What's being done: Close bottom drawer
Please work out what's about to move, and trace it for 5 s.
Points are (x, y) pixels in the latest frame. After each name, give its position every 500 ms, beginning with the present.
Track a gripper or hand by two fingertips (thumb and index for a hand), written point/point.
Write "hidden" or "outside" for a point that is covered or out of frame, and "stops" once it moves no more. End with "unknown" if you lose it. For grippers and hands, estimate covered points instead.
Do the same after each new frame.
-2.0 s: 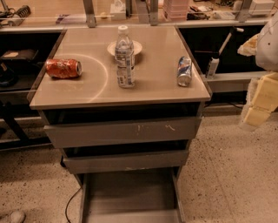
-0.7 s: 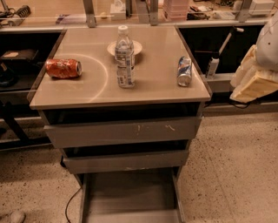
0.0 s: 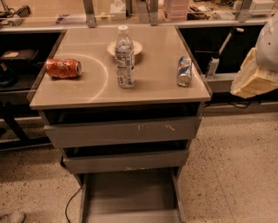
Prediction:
robot gripper with yellow padded fingers: (232, 88)/(233, 92) (230, 117)/(231, 122) (222, 159)/(222, 165) (216, 191)/(216, 195) (216, 196)/(217, 202) (204, 213)/(205, 216) (196, 221)/(197, 221) (193, 221)/(194, 221) (189, 221)/(190, 221) (186, 221)/(187, 221) (183, 221)/(184, 221)

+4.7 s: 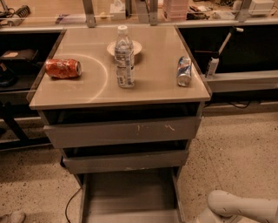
gray wooden drawer: (131, 201) (131, 201) (131, 201) (131, 201) (131, 200) (131, 199) (131, 197) (131, 196) stops
robot gripper with yellow padded fingers: (185, 221)/(185, 221) (182, 221)/(183, 221) (179, 221)/(181, 221) (177, 221)/(178, 221) (175, 221)/(177, 221) (175, 221)/(176, 221) (175, 221)/(176, 221) (174, 220)/(176, 221) (174, 217)/(175, 220) stops
human hand: outside outside outside outside outside outside outside (1, 191)/(4, 196) (1, 185)/(6, 190) outside outside

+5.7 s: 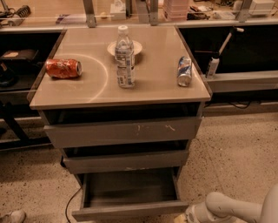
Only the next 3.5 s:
gray wooden drawer: (130, 193) (130, 193) (130, 192) (129, 189) (129, 186) (129, 182) (129, 180) (129, 179)
robot gripper with yellow padded fingers: (174, 220)/(175, 221) (174, 215)/(175, 218) (173, 209)/(174, 212) (172, 201)/(173, 205) (172, 193)/(172, 196) (169, 185)/(170, 189) (168, 180)/(169, 184) (168, 178)/(169, 181)
human hand: outside outside outside (2, 175)/(6, 180) (9, 167)/(13, 172) (12, 161)/(16, 166) outside outside

